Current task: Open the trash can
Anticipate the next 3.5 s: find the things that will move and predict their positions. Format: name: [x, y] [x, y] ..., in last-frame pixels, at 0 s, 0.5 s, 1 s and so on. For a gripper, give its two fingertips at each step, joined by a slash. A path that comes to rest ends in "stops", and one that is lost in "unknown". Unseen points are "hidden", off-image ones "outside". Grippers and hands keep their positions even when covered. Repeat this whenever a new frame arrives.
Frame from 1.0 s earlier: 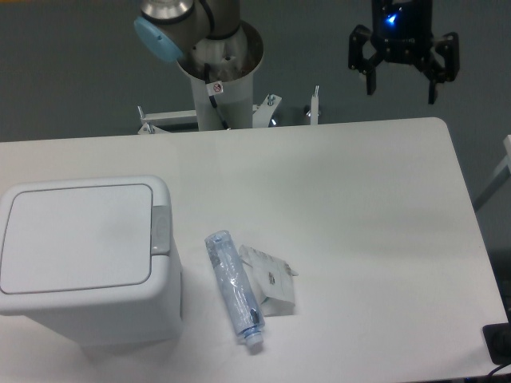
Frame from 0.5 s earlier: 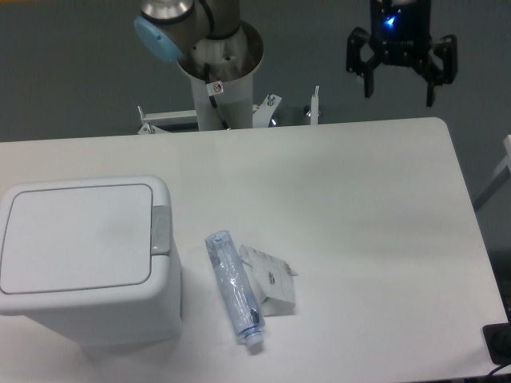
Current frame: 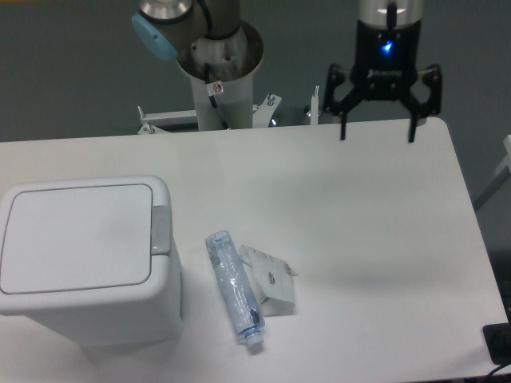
white trash can lid: [77, 238] [77, 238] [77, 238] [77, 238] [77, 238] [77, 238] [51, 227] [22, 215]
gripper: [411, 137]/[349, 136] [309, 196]/[246, 193] [246, 225]/[186, 221] [231, 235]/[173, 232] [222, 239]/[164, 234] [223, 239]/[165, 235] [225, 243]/[166, 239] [225, 243]/[167, 239]

